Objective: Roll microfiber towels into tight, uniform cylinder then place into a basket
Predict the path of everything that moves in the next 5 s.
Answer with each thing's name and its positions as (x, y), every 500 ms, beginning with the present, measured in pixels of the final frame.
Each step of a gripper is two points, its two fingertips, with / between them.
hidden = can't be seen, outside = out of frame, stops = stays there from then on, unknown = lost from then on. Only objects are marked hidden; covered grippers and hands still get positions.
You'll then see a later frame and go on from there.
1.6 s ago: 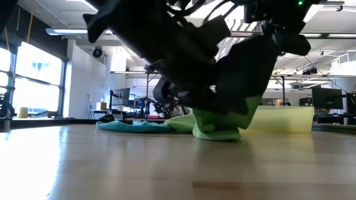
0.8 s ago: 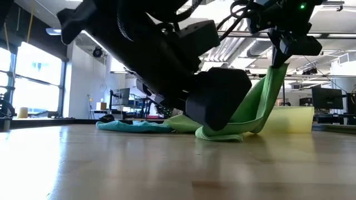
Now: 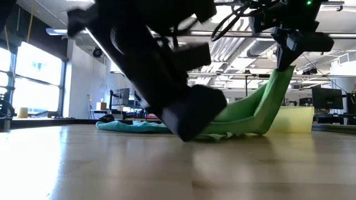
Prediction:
green microfiber towel: (242, 114) (223, 90) (203, 66) (182, 47) (197, 56) (177, 61) (179, 75) (181, 96) (179, 119) (179, 128) (180, 128)
left gripper: (192, 132)/(190, 130) outside outside outside outside outside (66, 3)/(70, 2) (72, 44)/(76, 42) (101, 84)/(105, 82) (118, 100)/(122, 98) (124, 102)/(128, 100)
right gripper: (281, 71)/(278, 70) outside outside outside outside (276, 11)/(273, 9) outside (345, 59)/(340, 56) (322, 88)/(317, 85) (305, 104)/(300, 102) (295, 107)/(290, 104)

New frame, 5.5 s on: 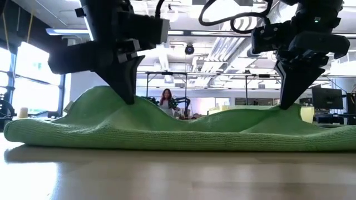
green microfiber towel: (181, 128) (179, 130) (177, 132) (175, 134) (173, 136) (167, 136) (164, 136) (147, 144) (128, 153) (128, 153) (150, 151)
left gripper: (130, 103)/(133, 102) (126, 106)/(129, 104) (122, 109)/(125, 107) (116, 112)/(120, 109) (103, 111)/(109, 108) (103, 122)/(110, 118) (103, 131)/(111, 129) (129, 134)/(135, 132) (162, 120)/(166, 118) (109, 119)/(119, 118) (124, 135)/(136, 133)
right gripper: (284, 109)/(280, 107) (289, 113)/(283, 112) (293, 118)/(285, 116) (295, 124)/(285, 121) (286, 134)/(277, 131) (278, 130)/(271, 124) (290, 132)/(285, 127) (288, 134)/(282, 130) (266, 128)/(261, 123) (241, 133)/(237, 131) (232, 135)/(230, 131)

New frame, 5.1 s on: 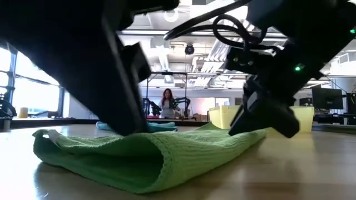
green microfiber towel: (156, 151) (156, 151) (157, 151) (228, 151) (259, 151) (259, 151) (261, 152) (264, 154) (256, 161) (261, 161) (264, 162)
left gripper: (132, 138)/(145, 135) (139, 88)/(144, 86) (57, 148)/(80, 144) (128, 122)/(141, 118) (147, 112)/(169, 106) (143, 154)/(182, 134) (157, 176)/(188, 155) (176, 170)/(184, 161) (148, 189)/(160, 176) (159, 188)/(171, 173) (170, 179)/(180, 164)
right gripper: (231, 135)/(229, 130) (228, 109)/(222, 107) (224, 137)/(220, 133) (273, 123)/(260, 119) (333, 124)/(313, 122) (355, 133)/(338, 125) outside outside outside outside outside

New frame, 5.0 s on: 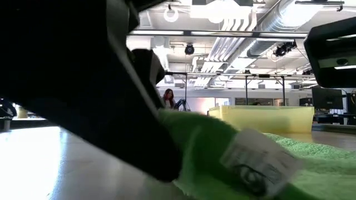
green microfiber towel: (264, 162) (264, 164) (267, 162) (267, 155) (268, 151) (269, 152) (270, 153) stops
left gripper: (170, 179)/(180, 164) (174, 140)/(194, 139) (190, 95)/(204, 86) (179, 81)/(200, 75) (182, 96)/(205, 92) (216, 141)/(225, 136) (229, 163)/(233, 158) (229, 166)/(233, 160) (235, 168)/(240, 161) (236, 147)/(243, 138) (224, 90)/(235, 81)
right gripper: outside outside outside outside outside (354, 142)/(347, 137) outside outside outside (355, 158)/(354, 151) outside

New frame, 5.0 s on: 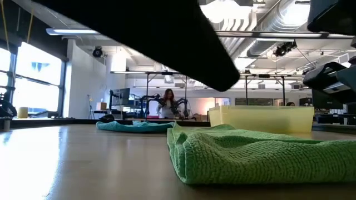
green microfiber towel: (270, 156) (275, 154) (275, 155) (269, 158) (273, 151) (273, 151) (275, 147) (273, 149) stops
left gripper: (224, 90)/(235, 81) (215, 158)/(224, 128) (225, 185)/(222, 164) (208, 170)/(207, 158) (216, 148)/(208, 142) (208, 151)/(193, 148) (206, 152)/(190, 149) (206, 152)/(190, 149) (201, 149)/(186, 147) (195, 145)/(180, 144) (194, 153)/(186, 145)

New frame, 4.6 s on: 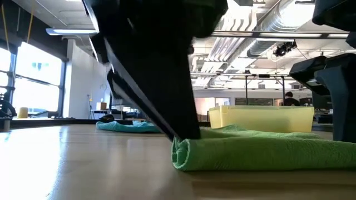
green microfiber towel: (270, 149) (272, 149) (274, 149) (272, 150) (252, 154) (243, 156) (242, 156) (241, 155) (240, 152) (240, 147) (241, 141)
left gripper: (194, 144)/(179, 143) (194, 155)/(188, 146) (195, 165)/(197, 148) (193, 172)/(198, 151) (179, 169)/(172, 155) (169, 173)/(155, 161) (165, 179)/(149, 164) (165, 179)/(149, 164) (163, 168)/(149, 155) (160, 141)/(148, 133) (158, 114)/(146, 111)
right gripper: (355, 156)/(340, 148) (355, 157)/(343, 148) (355, 158)/(346, 147) (355, 158)/(348, 147) outside outside outside outside (351, 144)/(335, 134) (341, 150)/(324, 138) (331, 156)/(314, 142)

